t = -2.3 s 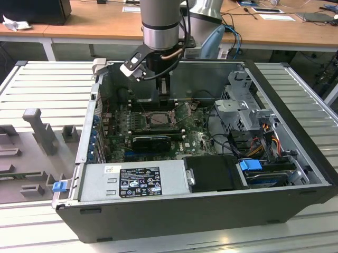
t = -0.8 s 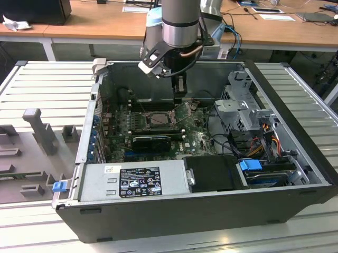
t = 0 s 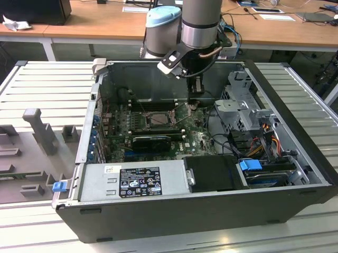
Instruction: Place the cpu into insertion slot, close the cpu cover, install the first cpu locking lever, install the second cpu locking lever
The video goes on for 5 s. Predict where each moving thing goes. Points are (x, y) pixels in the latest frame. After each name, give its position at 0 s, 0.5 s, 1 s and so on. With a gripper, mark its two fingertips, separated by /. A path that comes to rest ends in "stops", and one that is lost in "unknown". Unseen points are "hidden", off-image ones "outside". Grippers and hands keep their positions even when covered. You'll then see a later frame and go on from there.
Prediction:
metal CPU socket cover: (182, 113) (180, 112) (178, 112) (176, 111) (174, 111) (171, 111) (163, 117) (160, 119) stops
gripper: (192, 104)/(192, 104) (197, 106)/(197, 106) (197, 109)/(197, 109) (192, 109)/(192, 109) (184, 109)/(184, 109) (175, 110)/(175, 110) (171, 112)/(171, 112) (170, 115)/(170, 115) (164, 115)/(164, 115) (163, 115)/(163, 115) (160, 115)/(160, 115)

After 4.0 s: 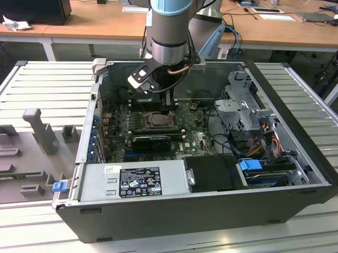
gripper: (164, 115)/(164, 115) (163, 115)/(163, 115) (160, 115)/(160, 115) (160, 113)/(160, 113) (160, 109)/(160, 109) (161, 101)/(161, 100) stops

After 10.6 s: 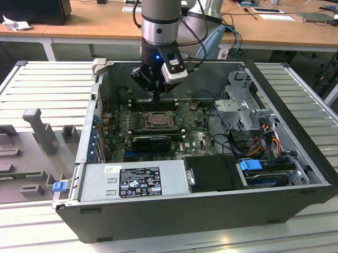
thin metal CPU locking lever: (140, 105) (140, 105) (140, 105) (140, 105) (140, 105) (140, 105) (145, 104) (150, 104) (156, 107) stops
gripper: (156, 103)/(156, 103) (153, 103)/(153, 103) (142, 104)/(142, 104) (135, 104)/(135, 104) (132, 104)/(132, 104) (131, 101)/(131, 101) (134, 100)/(134, 100) (147, 100)/(147, 100) (152, 100)/(152, 100) (154, 100)/(154, 100) (155, 102)/(155, 102)

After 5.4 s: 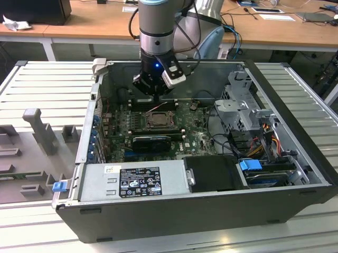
gripper: (156, 105)/(156, 105) (157, 105)/(157, 105) (159, 104)/(158, 104) (160, 105)/(160, 105) (161, 106)/(161, 106) (163, 107)/(163, 107) (163, 108)/(163, 108) (164, 109)/(164, 109) stops

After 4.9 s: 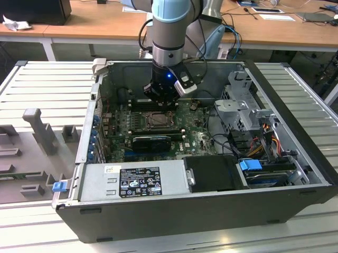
gripper: (164, 111)/(164, 111) (165, 107)/(164, 107) (165, 108)/(165, 108) (165, 108)/(165, 108) (165, 108)/(165, 108) (165, 108)/(165, 108) (165, 109)/(165, 109) (165, 109)/(165, 109) (165, 108)/(165, 108) (165, 103)/(165, 103) (166, 103)/(165, 103)

